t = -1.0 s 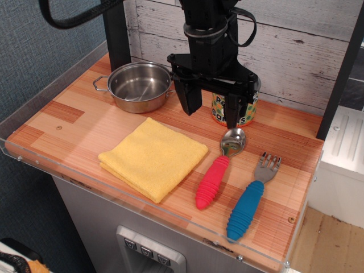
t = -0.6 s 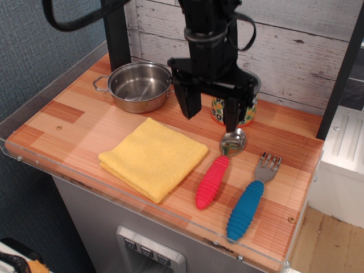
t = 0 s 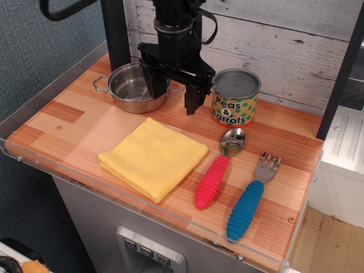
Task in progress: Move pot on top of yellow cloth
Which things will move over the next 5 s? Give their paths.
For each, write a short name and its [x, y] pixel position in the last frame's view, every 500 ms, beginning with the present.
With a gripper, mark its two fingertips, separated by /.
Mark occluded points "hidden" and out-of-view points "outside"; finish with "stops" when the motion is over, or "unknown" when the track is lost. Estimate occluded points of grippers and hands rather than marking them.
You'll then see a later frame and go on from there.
steel pot with two handles: [140, 88] [140, 88] [140, 88] [139, 87] [134, 83] [128, 84] [128, 94] [140, 113] [152, 132] [156, 139] [158, 138]
black robot gripper: [157, 97]/[192, 113] [141, 82]/[172, 97] [139, 91]/[167, 106] [140, 96]/[161, 110] [145, 97]/[154, 105] [142, 95]/[150, 102] [144, 102]/[151, 109] [158, 124]/[166, 130] [173, 146]/[180, 152] [177, 156]/[184, 162] [181, 156]/[189, 162]

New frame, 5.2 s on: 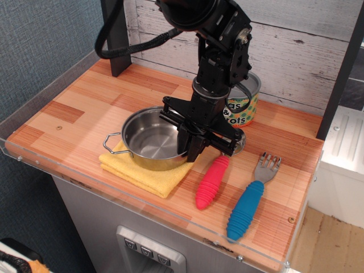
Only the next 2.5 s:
black robot gripper: [183, 156]/[191, 162] [172, 154]/[194, 166] [161, 127]/[193, 138] [150, 100]/[191, 111] [109, 80]/[152, 88] [47, 70]/[90, 78]

